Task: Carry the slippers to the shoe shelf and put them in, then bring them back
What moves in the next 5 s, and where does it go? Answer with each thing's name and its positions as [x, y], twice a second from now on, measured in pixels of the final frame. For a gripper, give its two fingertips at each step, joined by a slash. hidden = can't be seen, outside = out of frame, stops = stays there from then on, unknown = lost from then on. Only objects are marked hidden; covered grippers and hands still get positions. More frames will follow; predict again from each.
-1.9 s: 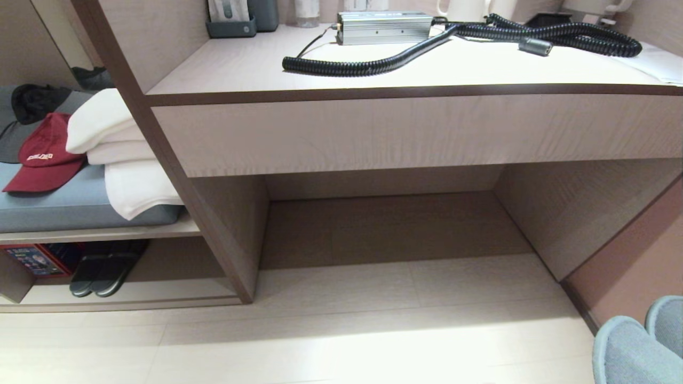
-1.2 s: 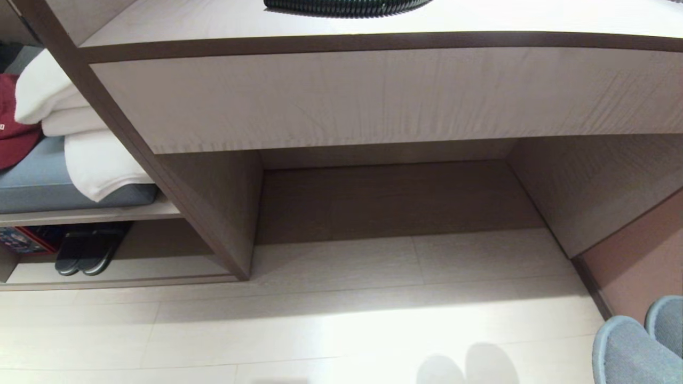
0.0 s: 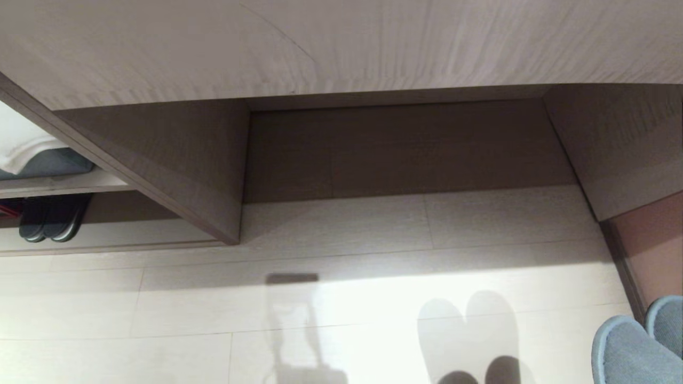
dark gray slipper: [638, 358] [638, 358] [637, 358] [637, 358] [637, 358] [636, 358] [635, 358] [634, 354] [642, 288] [596, 182] [540, 143]
dark gray slipper: [670, 333] [670, 333] [669, 333] [669, 333] [669, 333] [668, 333] [668, 333] [667, 327] [666, 241] [644, 149] [600, 130]
robot's right gripper: outside outside outside outside outside outside outside outside outside [613, 142]/[615, 142] [564, 120]/[566, 120]

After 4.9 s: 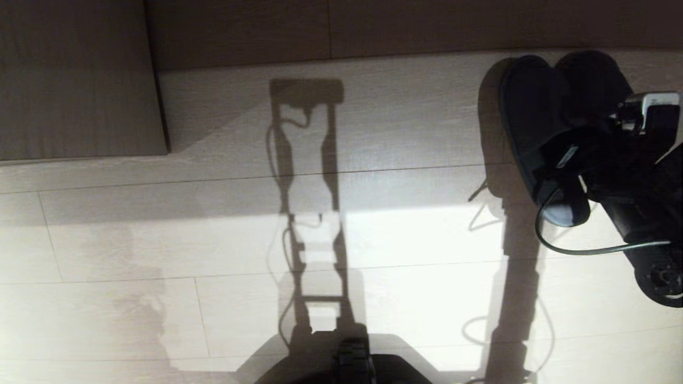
dark gray slipper: [543, 141] [518, 156] [502, 166] [492, 174] [497, 170] [496, 170] [498, 169] [503, 165] [509, 161] [516, 158] [523, 154]
dark gray slipper: [603, 128] [581, 144] [575, 148] [576, 146] [576, 146] [576, 146] [576, 146] [577, 146] [577, 146] [580, 146] [584, 146]
robot's right gripper: [570, 115]/[572, 115] [532, 149]/[536, 149] [515, 155]/[547, 153] [517, 159]/[564, 156] [519, 165]/[575, 160] [517, 198]/[574, 186] [504, 198]/[541, 183] [465, 191]/[467, 190] [468, 166]/[470, 165] [482, 151]/[484, 150] [487, 143]/[488, 142]

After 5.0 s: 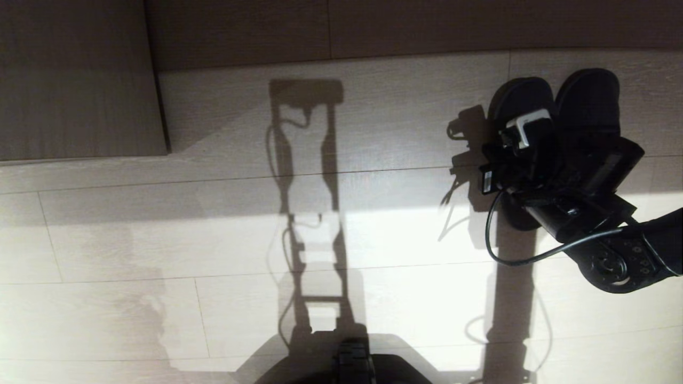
dark gray slipper: [523, 154] [525, 154] [525, 154] [525, 154] [525, 154] [522, 156] [506, 168] [489, 184] [475, 200] [461, 216] [452, 231]
dark gray slipper: [584, 146] [584, 146] [584, 146] [584, 146] [584, 146] [579, 148] [558, 161] [535, 178] [517, 194] [499, 210] [484, 226]
robot's right gripper: [487, 143]/[488, 142] [530, 112]/[532, 111] [675, 143]/[678, 142] outside outside outside stops

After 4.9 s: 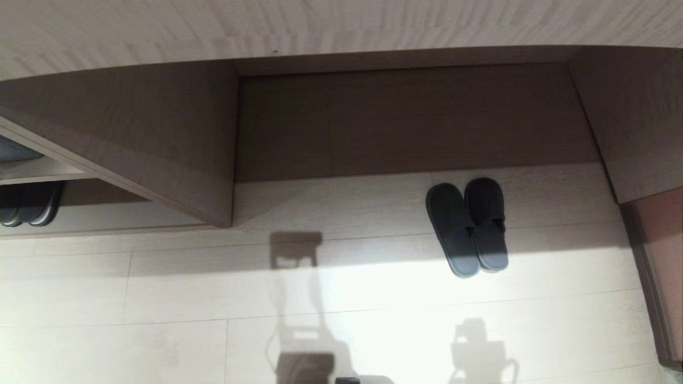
dark gray slipper: [452, 229] [446, 244] [440, 259] [436, 274] [433, 289] [430, 305] [429, 321] [428, 337] [429, 346] [449, 346] [473, 346]
dark gray slipper: [486, 224] [478, 239] [470, 254] [465, 269] [460, 284] [456, 300] [454, 316] [453, 333] [453, 340] [474, 341] [497, 341]

